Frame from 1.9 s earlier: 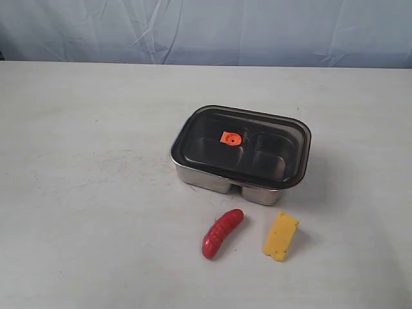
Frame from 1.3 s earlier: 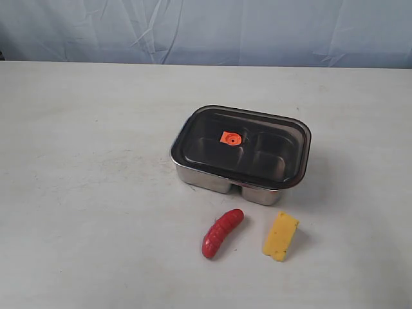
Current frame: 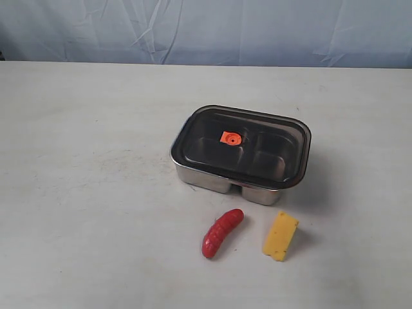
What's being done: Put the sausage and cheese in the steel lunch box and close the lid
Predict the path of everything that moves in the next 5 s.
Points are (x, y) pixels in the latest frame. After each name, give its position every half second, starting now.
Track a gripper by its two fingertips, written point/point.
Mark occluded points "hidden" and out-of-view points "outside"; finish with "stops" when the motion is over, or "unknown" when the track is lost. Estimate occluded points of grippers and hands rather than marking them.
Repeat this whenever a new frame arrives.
robot's right gripper: outside (331, 68)/(331, 68) (348, 111)/(348, 111) (327, 129)/(327, 129) (320, 127)/(330, 147) (305, 135)/(319, 154) (307, 137)/(315, 149) (304, 143)/(309, 151) (304, 143)/(309, 151) (292, 148)/(297, 156) (294, 148)/(296, 152)

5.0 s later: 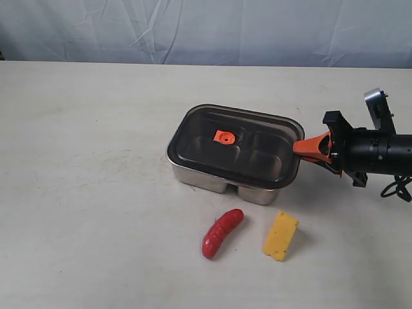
dark translucent lid with orange valve: (236, 145) (236, 137) (239, 119) (291, 78) (391, 62) (407, 118) (392, 131) (372, 142) (361, 152) (359, 166) (357, 174)
robot's right gripper: (294, 148)/(296, 152) (293, 133)/(295, 135) (296, 111)/(298, 113) (347, 68)/(349, 69) outside outside outside (375, 166)/(376, 162) (368, 182)/(370, 178) (370, 192)/(379, 167) (370, 158)/(389, 132)

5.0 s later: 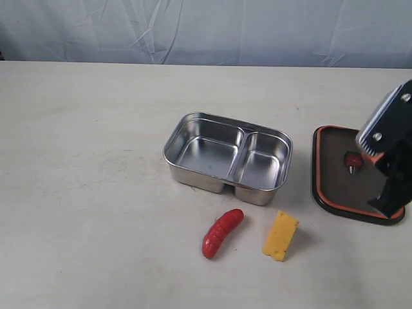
yellow cheese wedge: (281, 236) (281, 236) (281, 236) (281, 236) (281, 236) (281, 236) (281, 236) (289, 230) (302, 221) (305, 158) (279, 137)
robot's right gripper: (370, 158)/(389, 132) (339, 143)/(356, 141) (229, 194)/(237, 193) (261, 213)/(269, 211) (264, 234)/(273, 234) (279, 239)/(288, 238) (268, 218)/(316, 218) (268, 230)/(307, 237) (290, 226)/(320, 230) (289, 142)/(320, 143) (263, 134)/(289, 132)

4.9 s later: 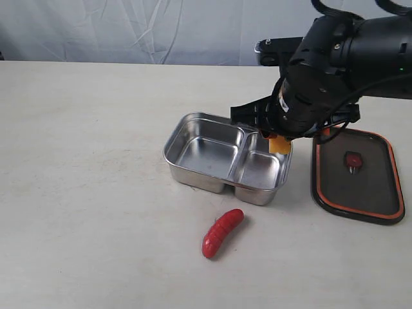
yellow cheese wedge: (282, 135) (268, 147) (267, 152) (266, 157) (263, 167) (260, 167) stops
red sausage: (221, 232) (221, 232) (221, 232) (221, 232) (221, 232) (221, 232) (221, 232) (221, 232) (221, 232) hidden (223, 128)
robot's right gripper: (268, 130)/(294, 129) (256, 143)/(280, 142) (252, 151)/(276, 150) (252, 151)/(276, 150) (246, 151)/(285, 150) (221, 163)/(266, 160) (182, 217)/(226, 223) (186, 223)/(227, 233) (209, 242)/(234, 247) (182, 234)/(208, 234) (202, 127)/(224, 127)

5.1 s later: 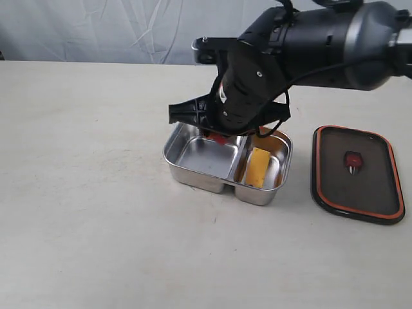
yellow cheese wedge: (258, 167) (258, 167) (258, 167) (258, 167) (258, 167) (258, 165) (257, 158) stops
red sausage: (223, 128) (221, 147) (217, 161) hidden (220, 164) stops
robot's right gripper: (206, 131)/(228, 130) (209, 153)/(229, 150) (200, 155)/(234, 151) (217, 149)/(221, 149) (244, 206)/(244, 206) (256, 204)/(257, 204) (283, 211)/(284, 211) (340, 179)/(341, 179) (312, 210)/(344, 198) (338, 205)/(360, 196) (337, 211)/(354, 205)

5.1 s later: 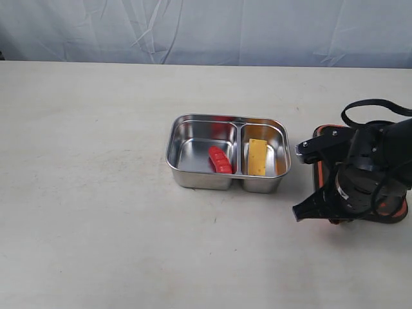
dark translucent lid with orange valve: (359, 173) (359, 174) (359, 174) (359, 174) (359, 174) (359, 174) (361, 169) (368, 169) (377, 171) (382, 159) (386, 144)
robot's right gripper: (334, 214)/(352, 208) (327, 197)/(346, 193) (330, 191)/(350, 188) (357, 200)/(377, 192) (363, 213)/(392, 191) (349, 229)/(373, 201) (352, 217)/(375, 197) (363, 208)/(365, 205) (356, 196)/(356, 195) (367, 162)/(368, 161) (398, 130)/(399, 130)

